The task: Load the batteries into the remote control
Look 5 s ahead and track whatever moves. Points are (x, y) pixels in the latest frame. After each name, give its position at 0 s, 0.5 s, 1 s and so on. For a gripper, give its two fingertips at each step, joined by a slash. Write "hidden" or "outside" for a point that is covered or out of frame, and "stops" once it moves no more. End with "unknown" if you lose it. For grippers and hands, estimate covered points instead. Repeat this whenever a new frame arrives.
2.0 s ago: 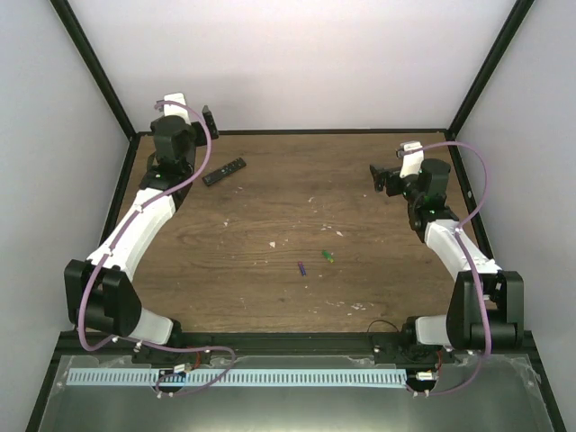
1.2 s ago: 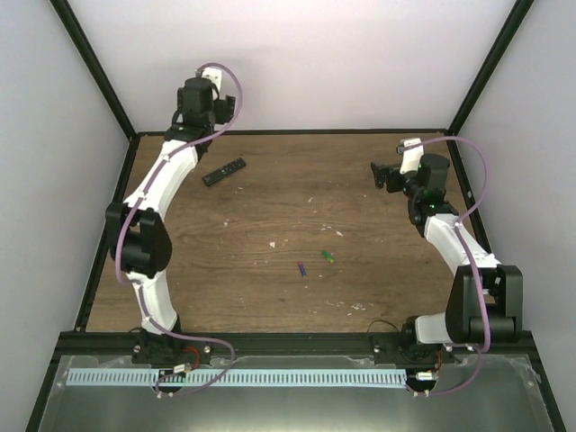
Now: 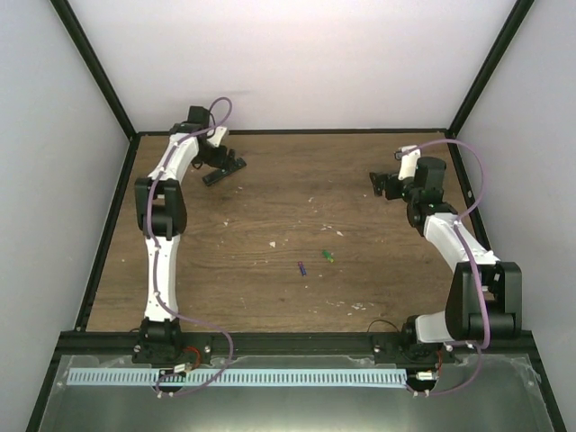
black remote control: (224, 171) (225, 172) (226, 173) (230, 175) (237, 176) (257, 176) (281, 171) (281, 170) (284, 169) stops
robot's left gripper: (209, 160)/(232, 164) (216, 166)/(238, 172) (218, 172)/(237, 178) (221, 174)/(235, 178) (232, 177)/(239, 179) (249, 172)/(256, 171) (278, 174)/(285, 171) (279, 174)/(286, 171) (283, 173)/(291, 170) stops
robot's right gripper: (373, 174)/(406, 168) (371, 178)/(404, 173) (371, 179)/(404, 174) (371, 180)/(404, 175) (368, 181)/(400, 175) (341, 185)/(365, 177) (305, 177)/(322, 173) (293, 185)/(308, 185) (283, 186)/(296, 185) (283, 186)/(291, 186) (284, 184)/(289, 184)

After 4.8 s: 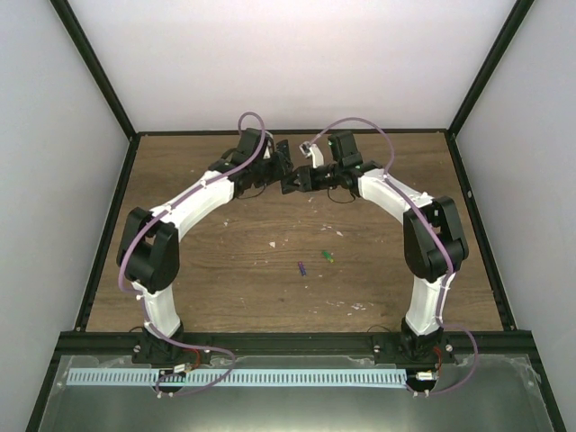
black remote control: (284, 166) (285, 166) (285, 166) (289, 166) (302, 167) (306, 179) (298, 181) (291, 178) stops
robot's left gripper: (284, 171)/(292, 167) (284, 171)/(292, 167) (283, 170)/(292, 166) (276, 171)/(294, 162) (244, 169)/(261, 152) (253, 163)/(265, 142) (261, 173)/(272, 152) (267, 176)/(278, 157) (272, 174)/(281, 160) (276, 174)/(282, 165) (275, 172)/(280, 165)
robot's right gripper: (283, 183)/(289, 183) (285, 185)/(288, 185) (287, 184)/(289, 184) (291, 184)/(293, 184) (308, 188)/(310, 187) (316, 196)/(318, 193) (316, 181)/(318, 179) (308, 181)/(309, 179) stops

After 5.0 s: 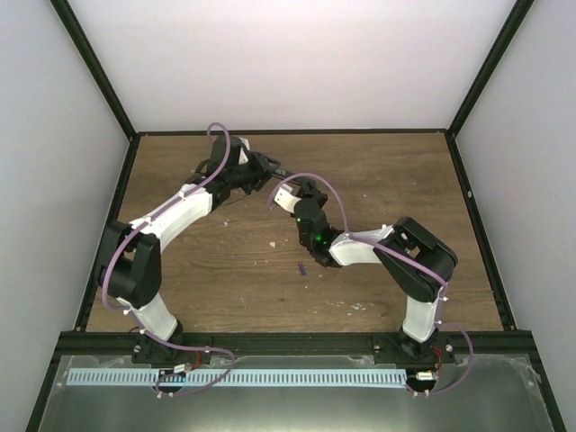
black remote control: (288, 176) (288, 176) (287, 176) (286, 180) (285, 187) (288, 189) (289, 191) (289, 192) (286, 192) (267, 182) (258, 177)
black battery cover: hidden hidden hidden hidden (299, 197) (300, 200) (300, 202) (300, 203) (298, 203) (314, 220) (324, 238)
robot's left gripper: (275, 172)/(280, 165) (273, 169)/(276, 164) (275, 164)/(276, 162) (278, 170)/(279, 169) (276, 173)/(277, 173) (281, 175)/(282, 175) (284, 178)/(284, 177) (284, 179)/(284, 178) (281, 178)/(281, 178) (259, 168)/(260, 168) (247, 161)/(247, 161)
robot's right gripper: (305, 182)/(307, 180) (305, 182)/(306, 180) (303, 182)/(306, 178) (291, 193)/(307, 172) (293, 200)/(315, 172) (293, 219)/(306, 191) (297, 215)/(307, 194) (299, 212)/(306, 197) (298, 211)/(304, 198) (298, 217)/(304, 204) (301, 219)/(307, 206)

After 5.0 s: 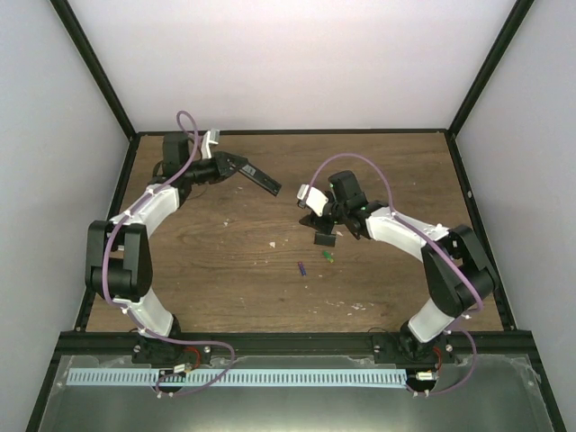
robot's right gripper: (302, 220)/(308, 206) (306, 238)/(317, 222) (309, 247)/(321, 231) (311, 248)/(325, 233) (312, 250)/(326, 235) (314, 248)/(328, 233) stops

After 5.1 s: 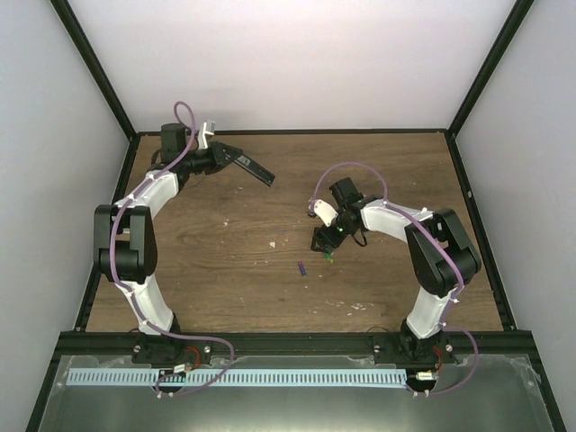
black remote control: (252, 166) (252, 164) (253, 161) (254, 159) (254, 158) (254, 156) (254, 154) (254, 153) (253, 154) (254, 157) (253, 159)
black battery cover: (320, 237) (320, 236) (321, 228) (325, 221) (328, 218) (333, 215) (337, 218) (338, 219) (338, 220) (338, 220) (333, 220)
robot's left gripper: (241, 153)/(241, 152) (241, 150)/(241, 149) (241, 146)/(242, 146) (242, 146)/(243, 145) (242, 145)/(243, 145) (242, 141)/(243, 141) (242, 139)/(242, 139) (241, 138)/(242, 137) (241, 139)/(242, 139) (241, 142)/(242, 142) (241, 146)/(242, 145)
robot's right gripper: (314, 246)/(328, 229) (314, 245)/(328, 228) (316, 236)/(329, 222) (322, 227)/(330, 219) (325, 224)/(330, 220) (333, 218)/(334, 218) (336, 225)/(340, 223) (341, 223)/(351, 218) (351, 218)/(364, 212) (354, 220)/(367, 214) (343, 223)/(355, 216)

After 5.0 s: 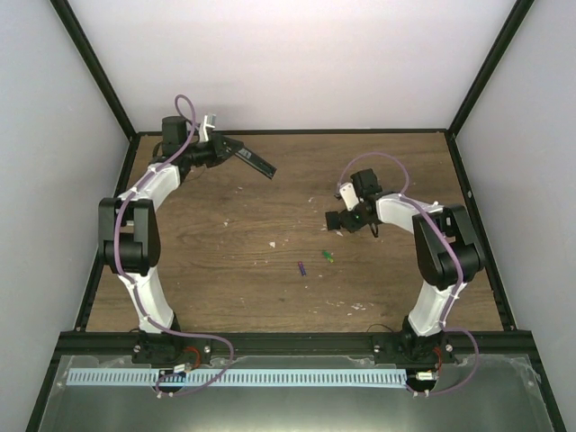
black remote control: (253, 159) (252, 159) (250, 158) (250, 158) (249, 159) (248, 160) (245, 158) (244, 158) (245, 167) (253, 204) (254, 228)
black battery cover: (333, 220) (322, 219) (317, 219) (313, 215) (309, 212) (305, 209) (301, 209) (300, 219) stops
robot's left gripper: (241, 146)/(242, 145) (241, 145)/(241, 145) (239, 144)/(239, 143) (239, 145)/(239, 145) (238, 146)/(238, 145) (237, 146)/(238, 146) (233, 144)/(234, 143) (232, 144)/(233, 143) (233, 153)/(234, 152) (245, 191)/(246, 190) (242, 216)/(243, 216)
robot's right gripper: (343, 223)/(354, 216) (330, 222)/(341, 213) (323, 225)/(335, 214) (316, 230)/(328, 217) (307, 218)/(319, 203) (301, 214)/(313, 198) (299, 214)/(308, 200) (304, 233)/(313, 221) (312, 226)/(323, 213) (311, 258)/(323, 249) (317, 253)/(333, 246)

